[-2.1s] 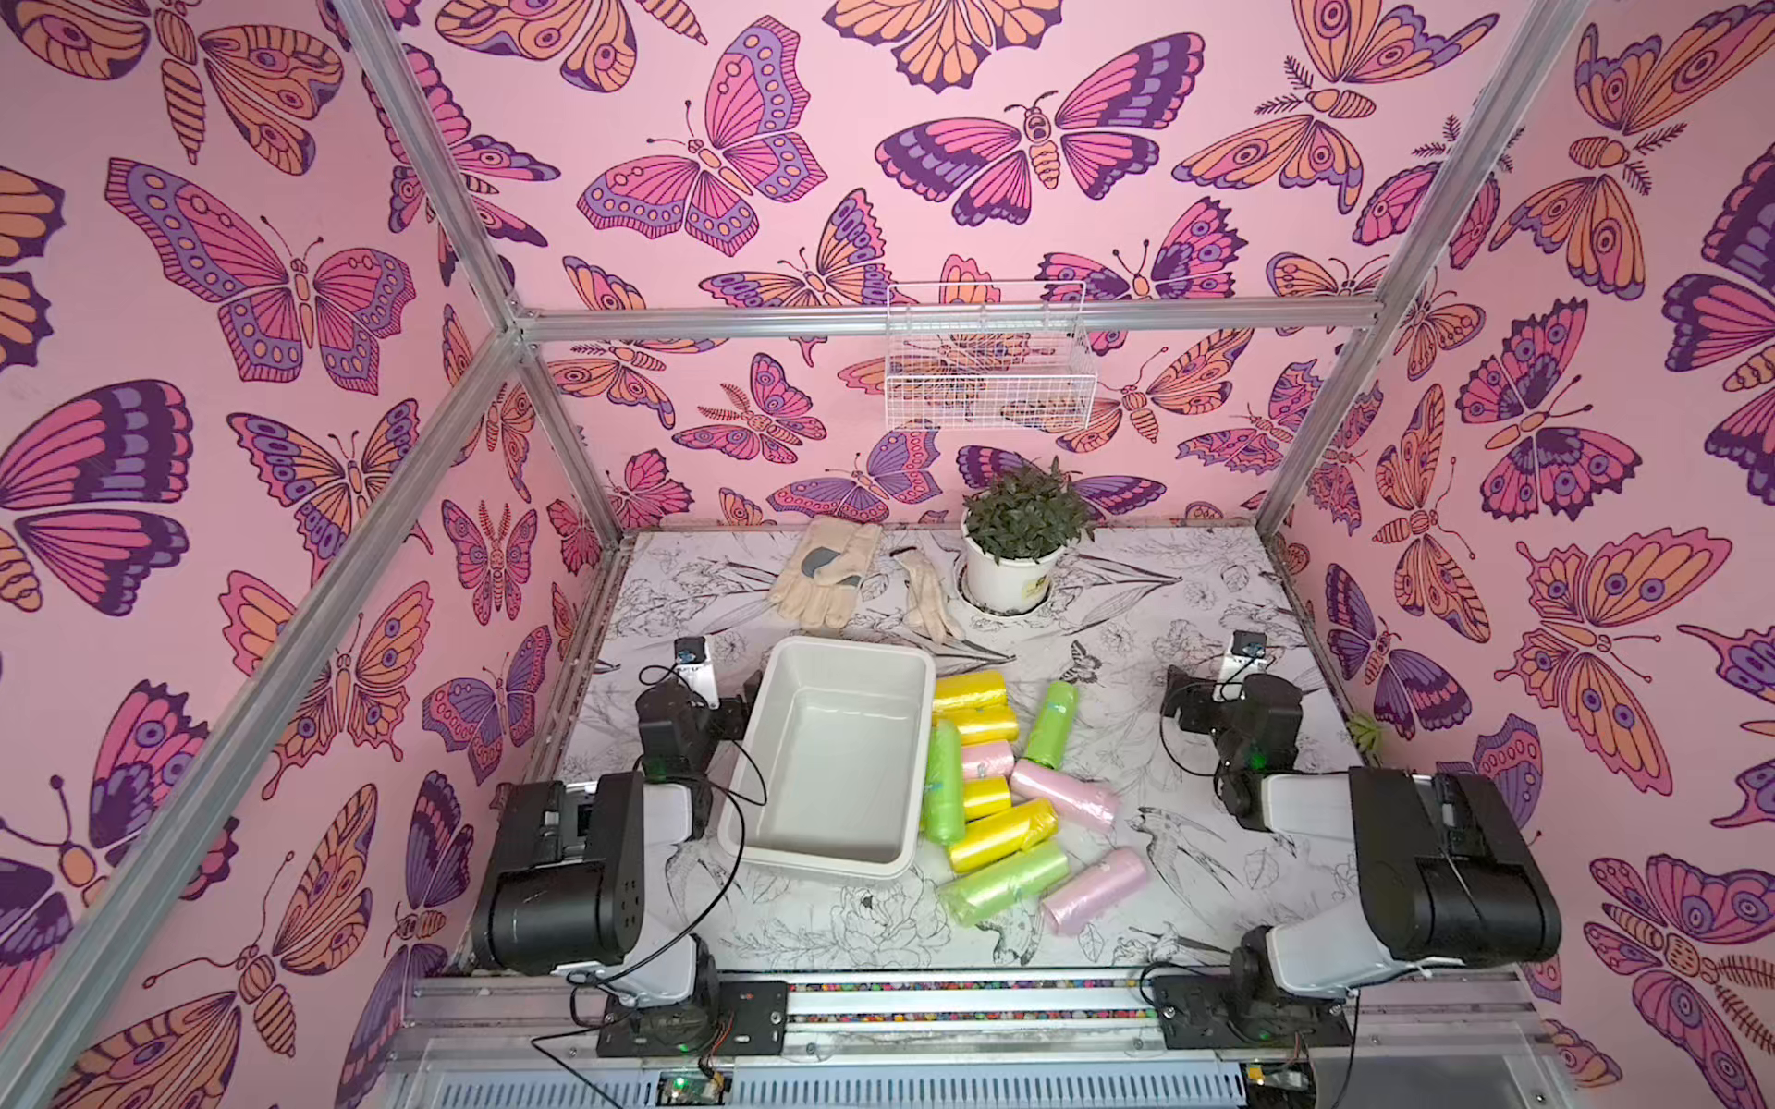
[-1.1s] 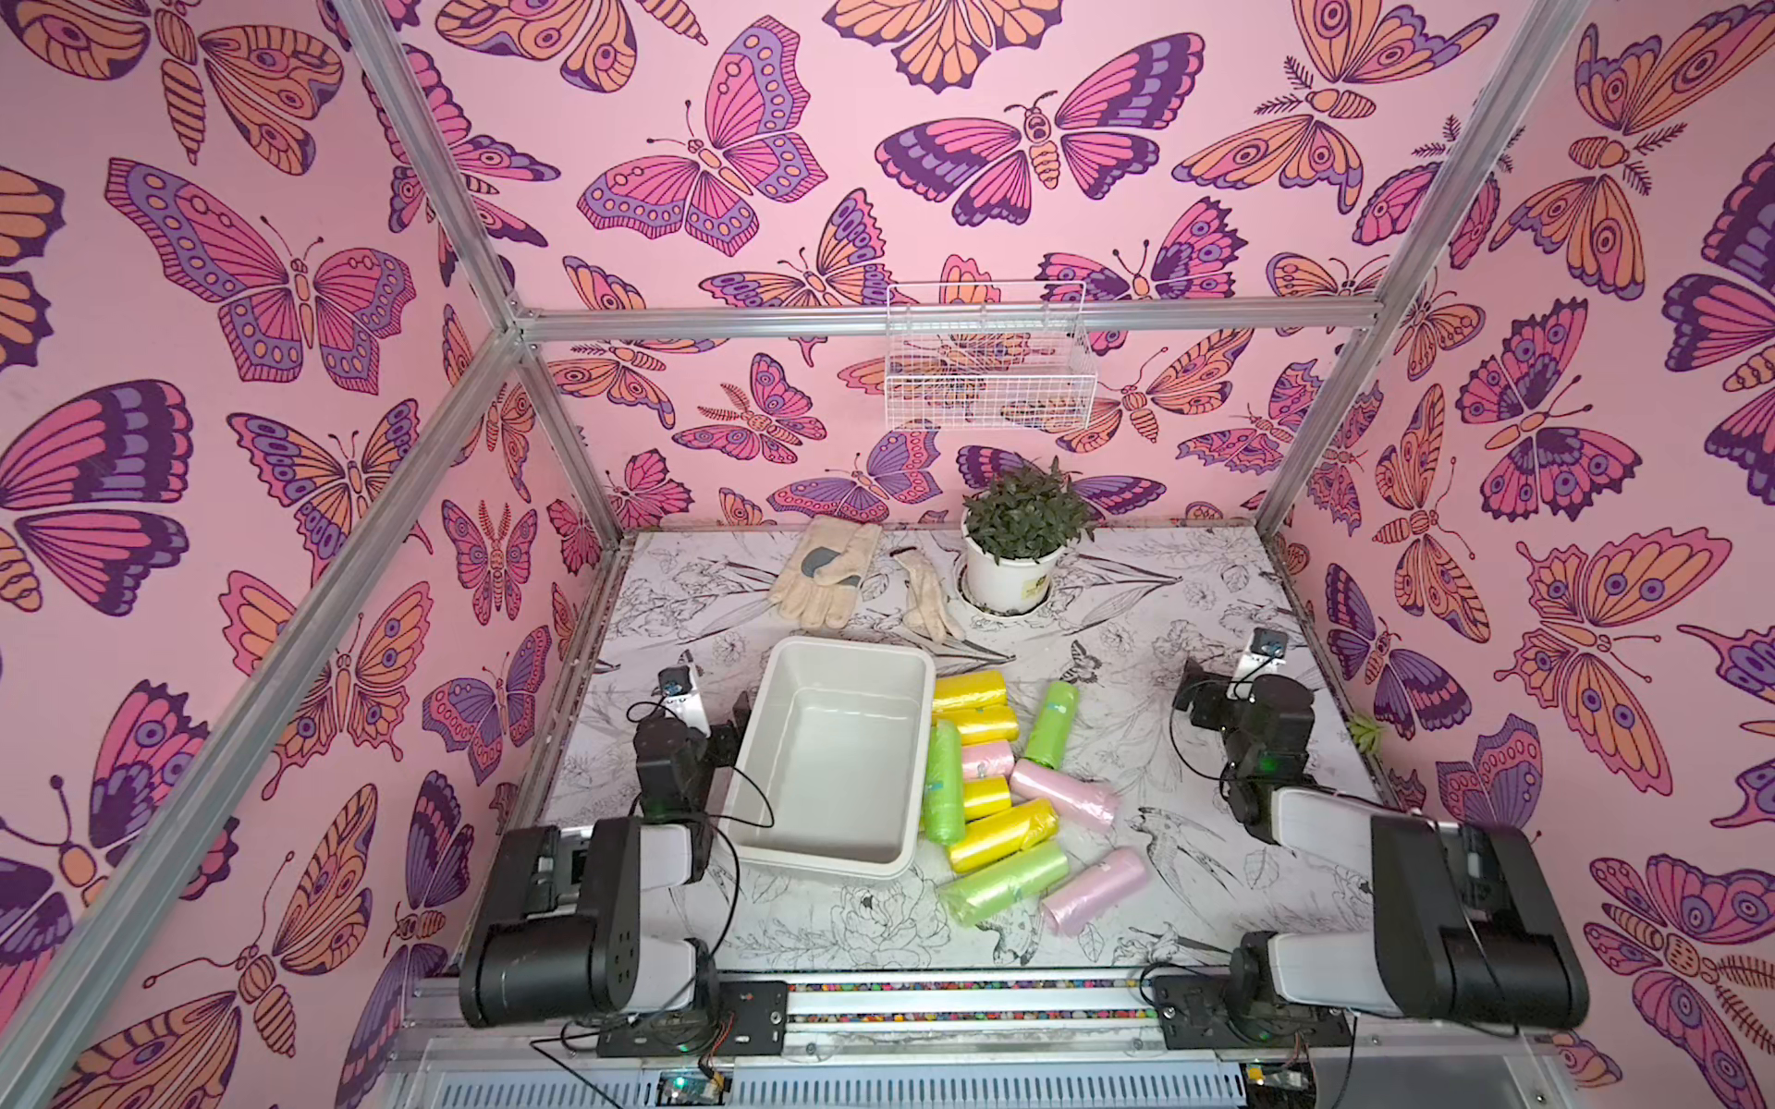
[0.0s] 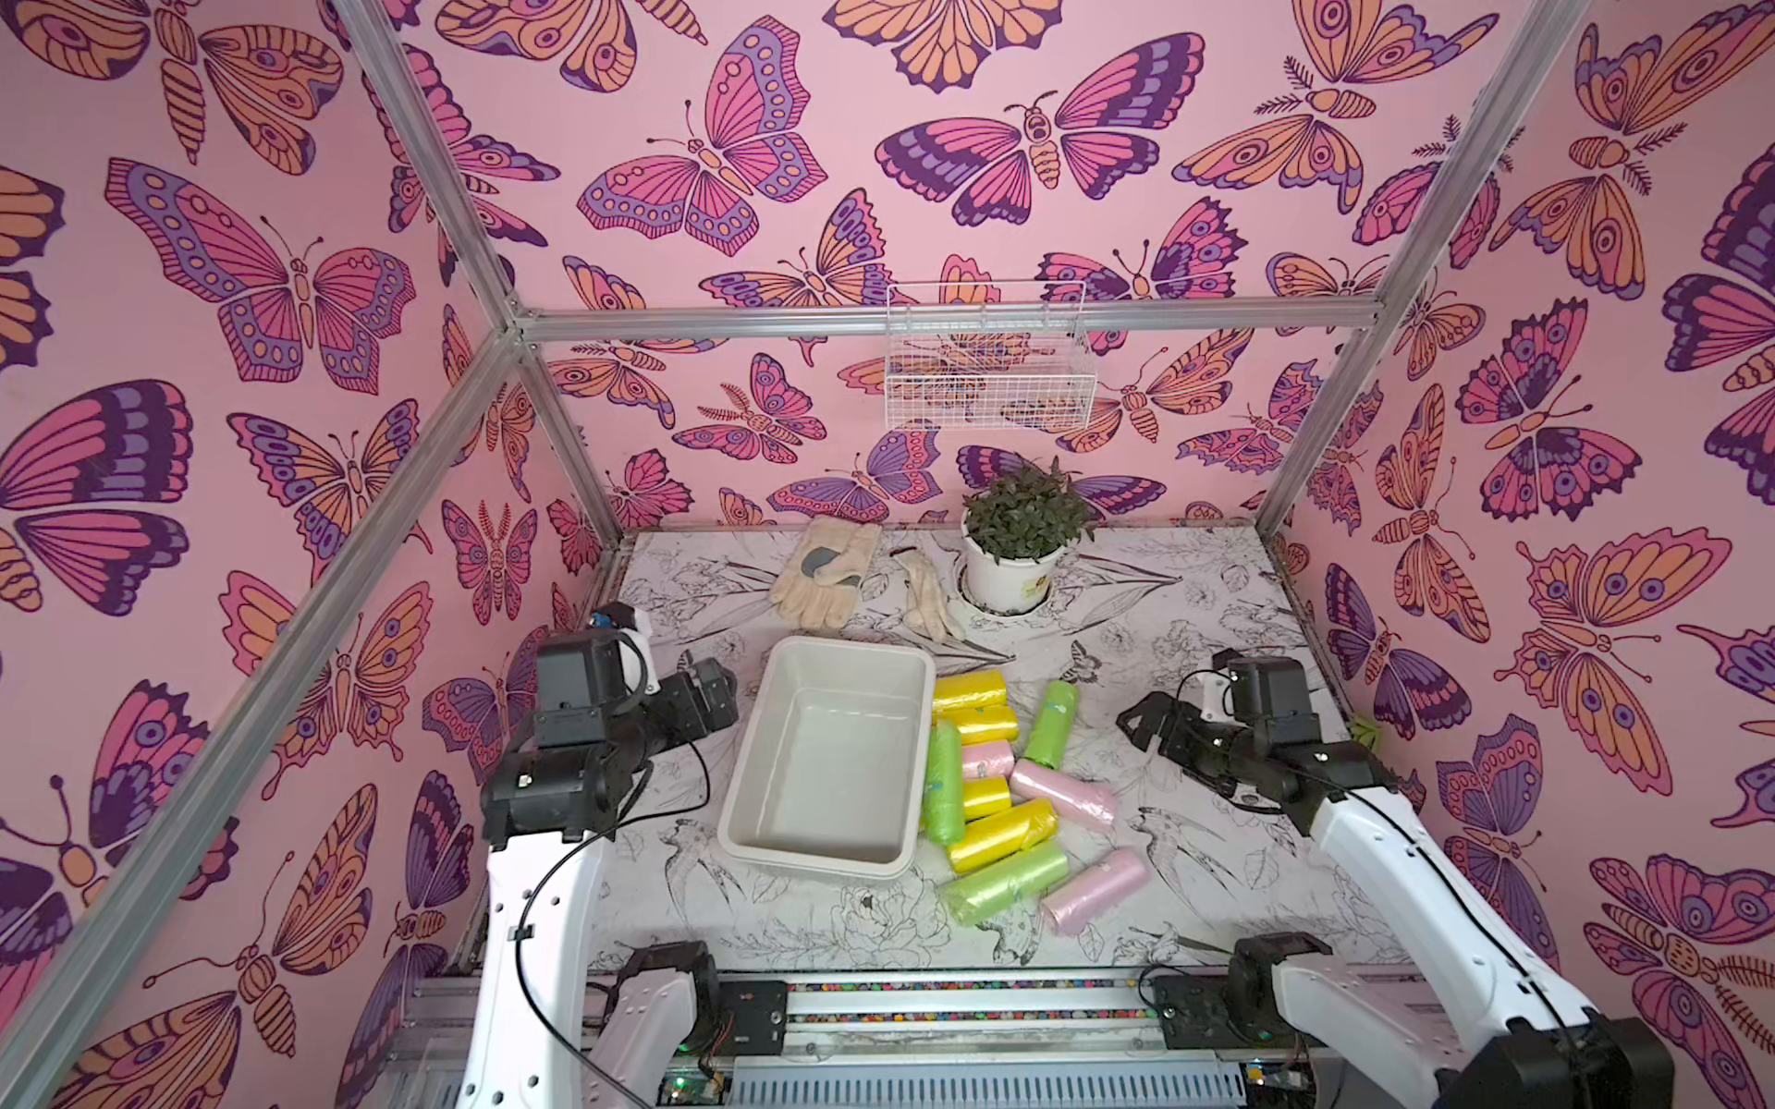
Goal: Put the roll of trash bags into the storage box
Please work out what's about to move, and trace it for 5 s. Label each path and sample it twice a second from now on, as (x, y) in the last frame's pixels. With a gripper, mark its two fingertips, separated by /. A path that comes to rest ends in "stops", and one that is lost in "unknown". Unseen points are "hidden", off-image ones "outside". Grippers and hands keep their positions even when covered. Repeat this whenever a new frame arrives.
pink trash bag roll: (1062, 796) (1062, 796) (1062, 796) (1070, 803) (1073, 808) (1073, 810) (1071, 804) (1068, 797) (1068, 793) (1070, 757) (1027, 706)
robot's left gripper: (658, 704)/(733, 676) (705, 733)/(773, 714) (707, 732)/(775, 715) (708, 732)/(775, 715) (710, 733)/(778, 717) (713, 732)/(781, 717) (714, 732)/(782, 718) (714, 732)/(782, 718) (715, 732)/(783, 718) (716, 731)/(784, 718) (709, 744)/(769, 730)
robot's right gripper: (1122, 719)/(1177, 753) (1089, 746)/(1146, 759) (1051, 763)/(1100, 766) (1038, 793)/(1086, 790) (1059, 797)/(1114, 796) (1073, 823)/(1131, 821) (1062, 814)/(1123, 803) (1053, 821)/(1102, 811) (1064, 819)/(1087, 815) (1067, 792)/(1088, 787) (1034, 664)/(1056, 655)

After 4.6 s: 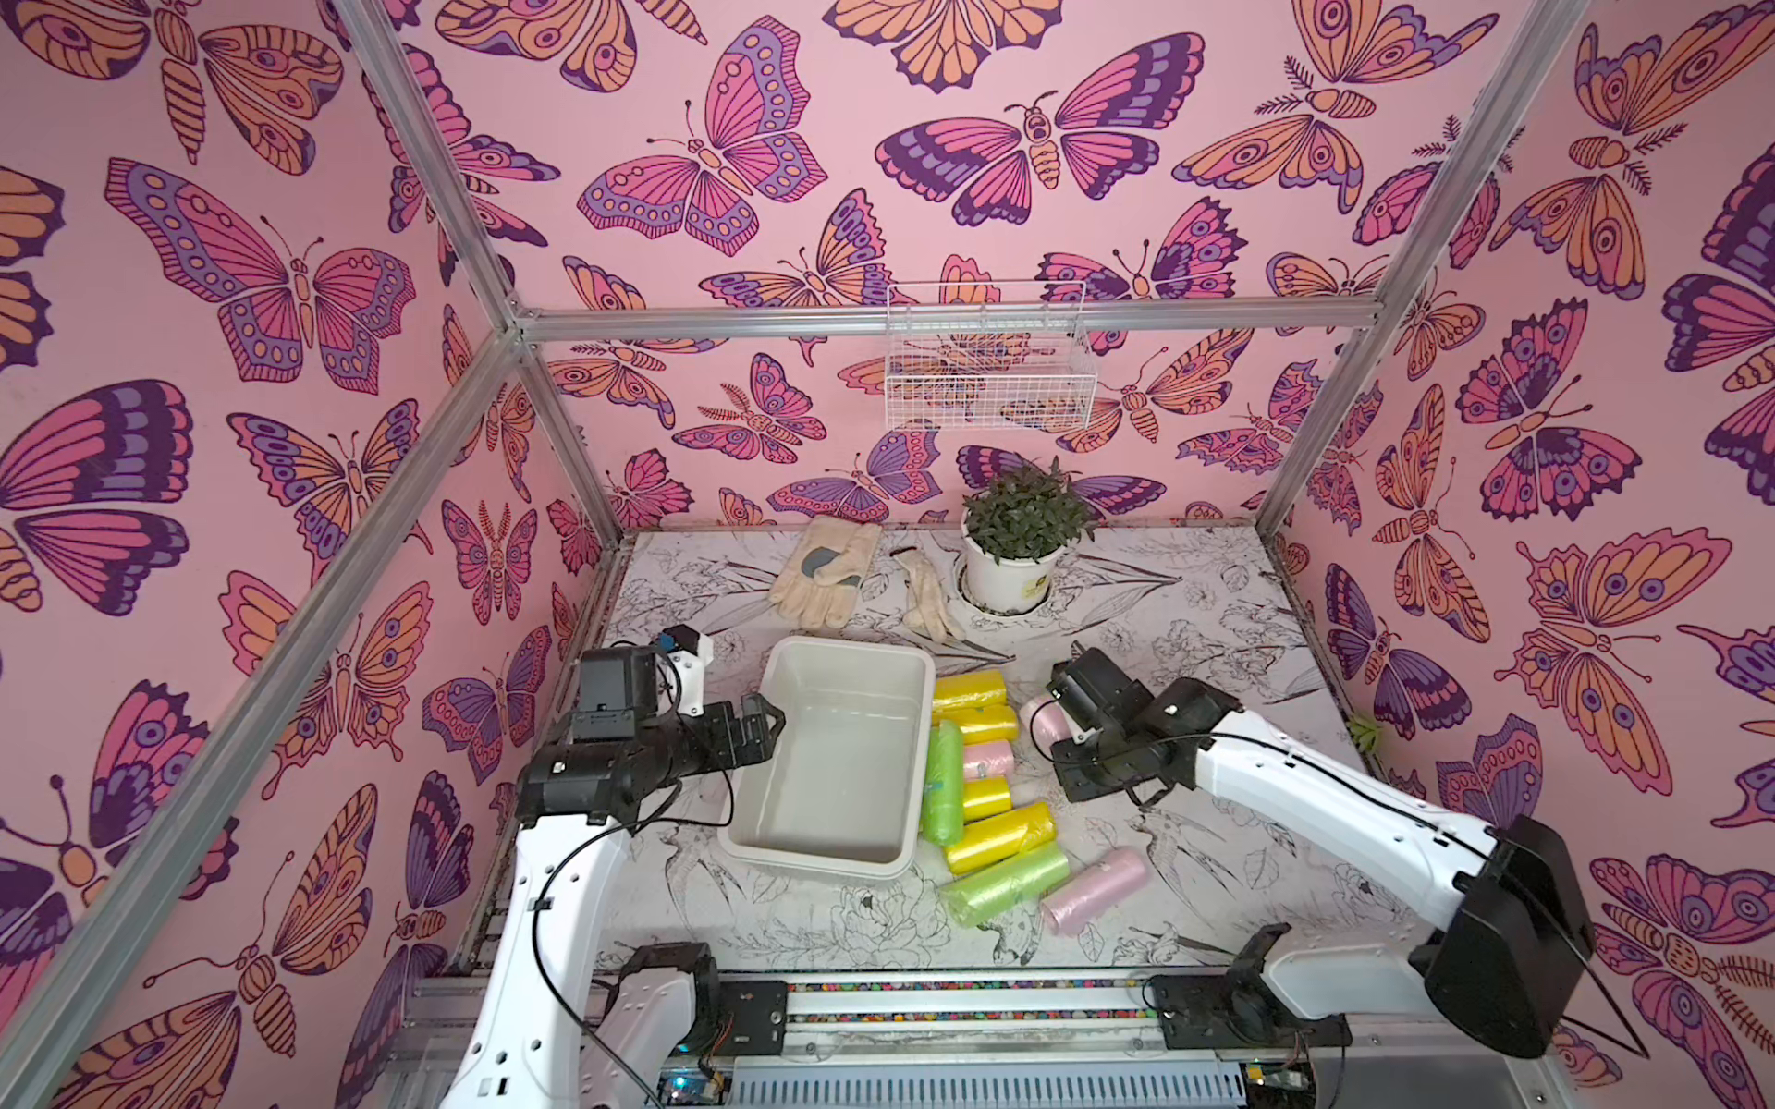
pink trash bag roll: (1071, 751) (1020, 698) (970, 645) (904, 650) (865, 670) (857, 702) (859, 717) (860, 732) (860, 746) stops
robot's left gripper: (714, 731)/(783, 718) (715, 745)/(771, 733) (752, 757)/(772, 754) (753, 760)/(784, 755) (716, 744)/(787, 737) (661, 740)/(739, 723) (660, 741)/(738, 722) (658, 740)/(739, 721) (647, 739)/(730, 720) (678, 738)/(759, 734) (689, 736)/(769, 731)
robot's right gripper: (1066, 779)/(1087, 773) (1027, 659)/(1049, 651) (976, 671)/(996, 660) (919, 683)/(937, 668) (887, 693)/(898, 674) (880, 718)/(887, 698) (882, 742)/(888, 722) (876, 745)/(887, 710) (870, 723)/(892, 669) (1022, 755)/(1089, 707) (1065, 778)/(1140, 763)

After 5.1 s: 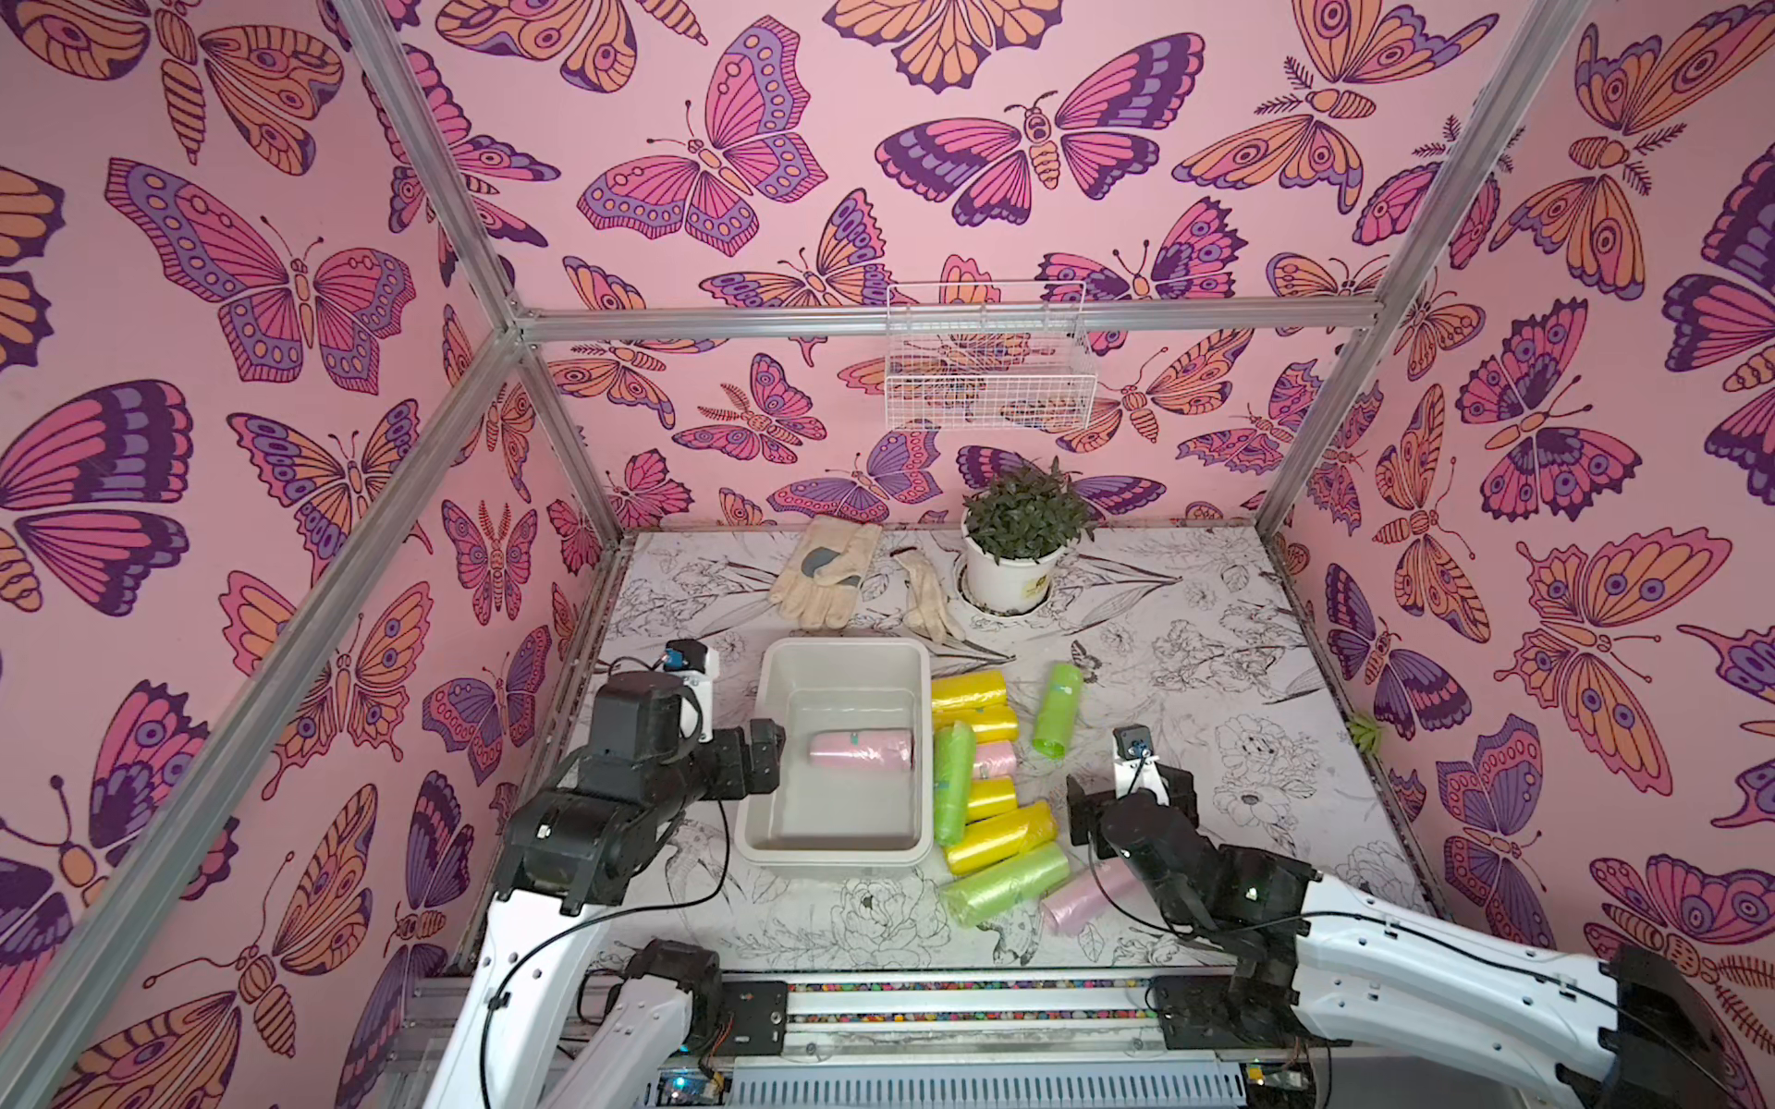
robot's left gripper: (703, 738)/(782, 734) (820, 722)/(904, 742) (930, 743)/(1019, 774) (960, 781)/(1035, 812) (951, 793)/(1019, 824) (936, 795)/(993, 825) (934, 801)/(983, 826) (925, 806)/(966, 828) (941, 806)/(968, 820) (970, 758)/(998, 779) (941, 726)/(959, 760)
robot's right gripper: (1070, 780)/(1146, 766) (1115, 755)/(1193, 761) stops

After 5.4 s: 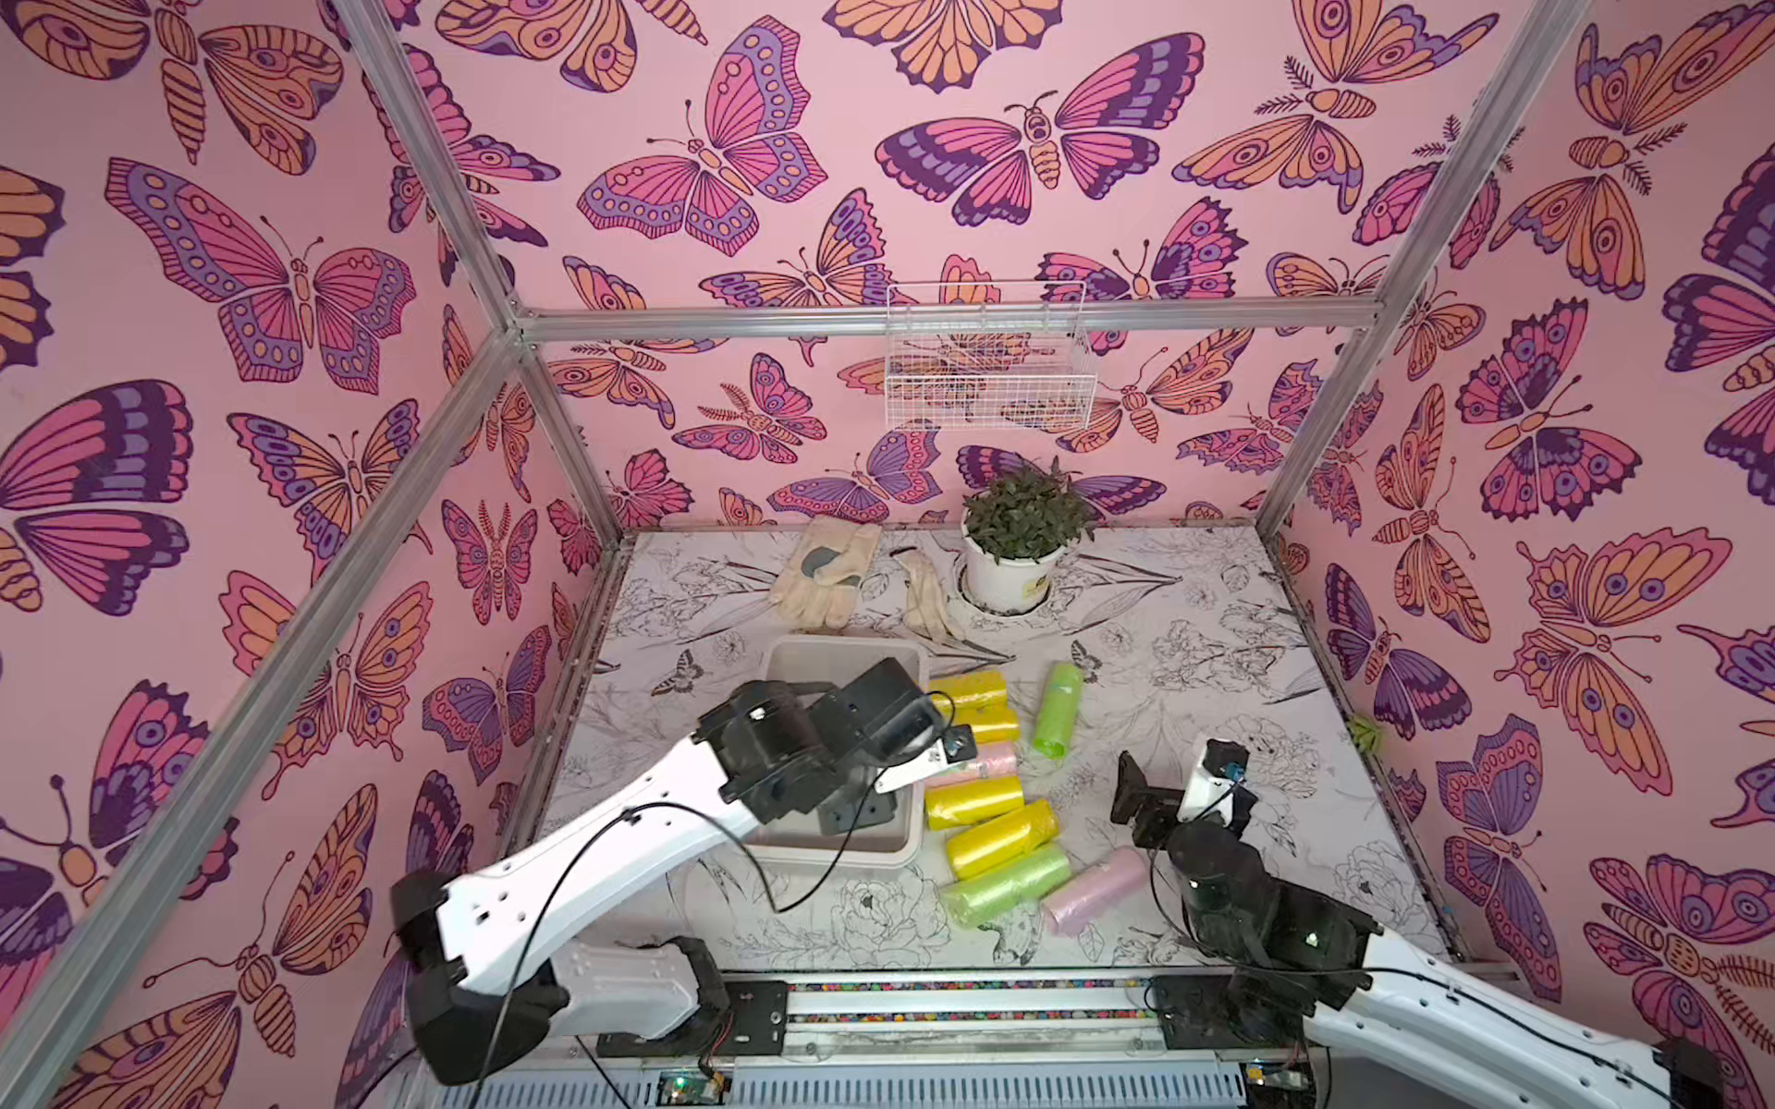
robot's left gripper: (867, 753)/(875, 791) (833, 753)/(833, 789) (822, 727)/(820, 759) (816, 727)/(811, 758) (815, 745)/(810, 774) (820, 724)/(809, 794) (801, 644)/(828, 716) (676, 653)/(759, 655) (649, 723)/(731, 702) stops
robot's right gripper: (1123, 756)/(1200, 765) (1123, 756)/(1199, 765) (1123, 756)/(1199, 765) (1123, 756)/(1199, 765) (1123, 756)/(1199, 765) (1123, 756)/(1199, 765) (1123, 756)/(1199, 765) (1115, 763)/(1193, 770) (1120, 777)/(1186, 809) (1116, 831)/(1154, 887) (1057, 864)/(1089, 913)

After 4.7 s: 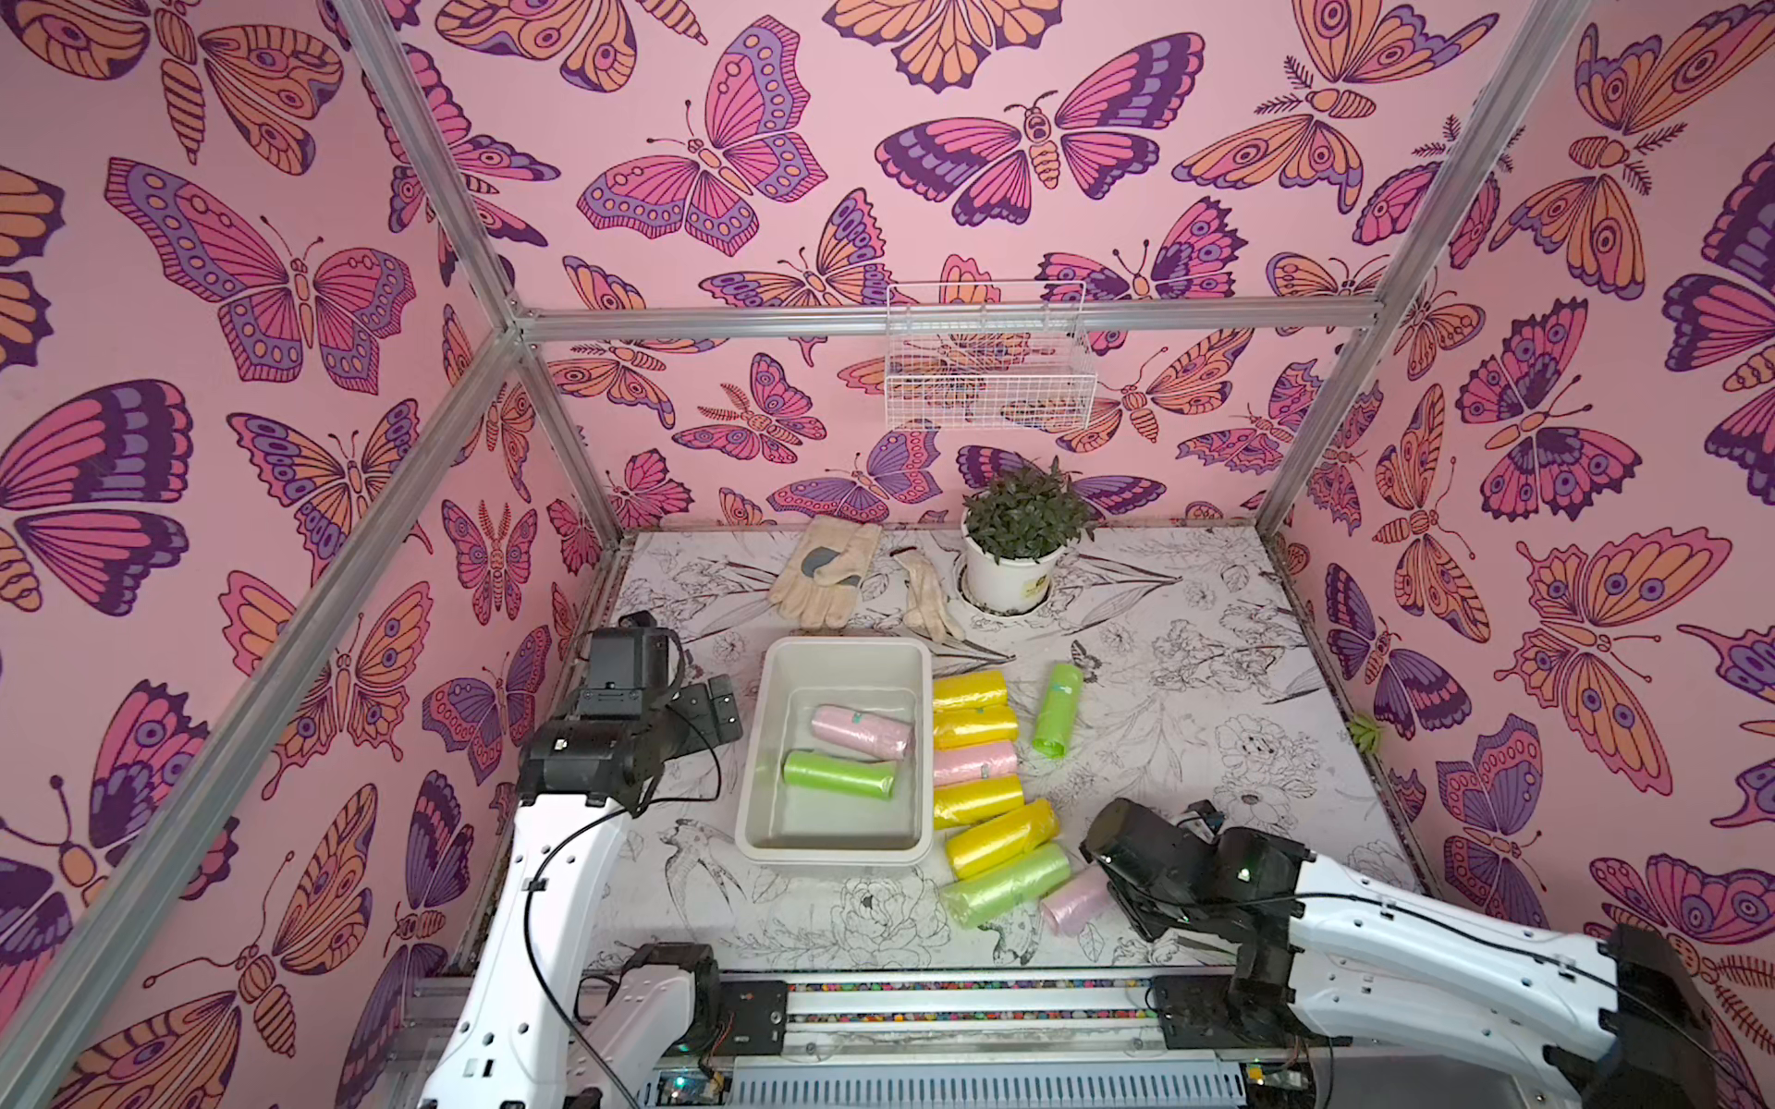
pink trash bag roll: (1090, 890) (1059, 906) (1062, 909) (1068, 909) (1096, 883) (1133, 795) (1059, 649) (991, 668) (935, 704) (865, 740) (849, 762)
robot's left gripper: (644, 726)/(727, 704) (644, 727)/(727, 704) (644, 727)/(727, 704) (645, 727)/(727, 704) (645, 727)/(727, 704) (650, 728)/(732, 708) (645, 729)/(727, 710) (640, 728)/(724, 708) (671, 724)/(753, 712) (683, 735)/(761, 720) (668, 738)/(749, 724)
robot's right gripper: (1087, 844)/(1123, 895) (1053, 868)/(1085, 917) (1042, 887)/(1073, 927) (1024, 904)/(1054, 939) (1061, 908)/(1077, 927) (1114, 806)/(1129, 822) (1030, 694)/(1055, 695) (993, 709)/(1014, 697) (958, 754)/(973, 733) (909, 780)/(919, 757) (883, 787)/(889, 765)

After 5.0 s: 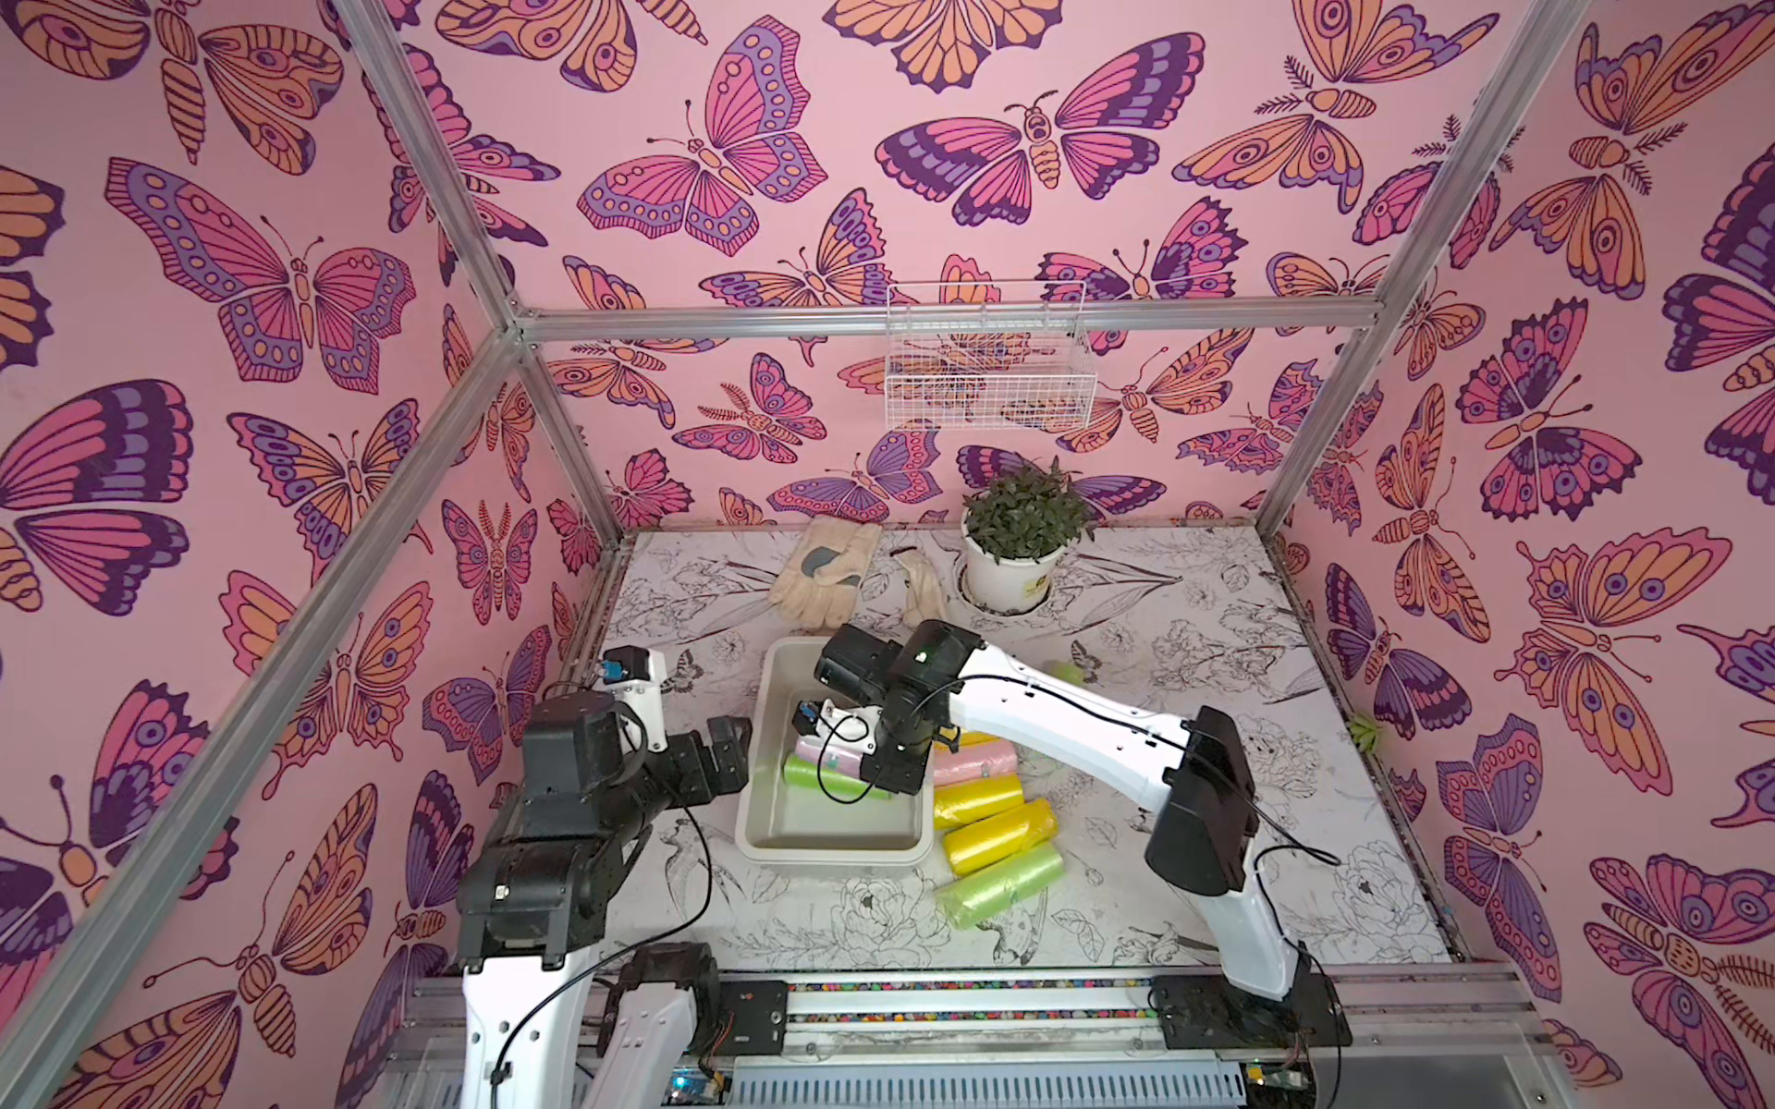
pink trash bag roll: (849, 762) (851, 771) (853, 776) (857, 801) (860, 822) (860, 823) (860, 823) (860, 823) (860, 823) hidden hidden
robot's left gripper: (668, 738)/(749, 724) (658, 741)/(740, 726) (655, 742)/(738, 727) (655, 742)/(738, 726) (657, 743)/(739, 728) (656, 745)/(739, 730) (683, 740)/(763, 737) (735, 739)/(804, 752) (815, 792)/(874, 831) (903, 814)/(957, 870) (933, 840)/(984, 899)
robot's right gripper: (883, 787)/(889, 765) (885, 800)/(889, 778) (888, 800)/(892, 773) (883, 799)/(890, 764) (879, 796)/(888, 756) (948, 791)/(967, 748) (1075, 758)/(1148, 721) (1137, 774)/(1215, 768) (1127, 742)/(1205, 735) (1126, 757)/(1196, 721) (1130, 781)/(1196, 734)

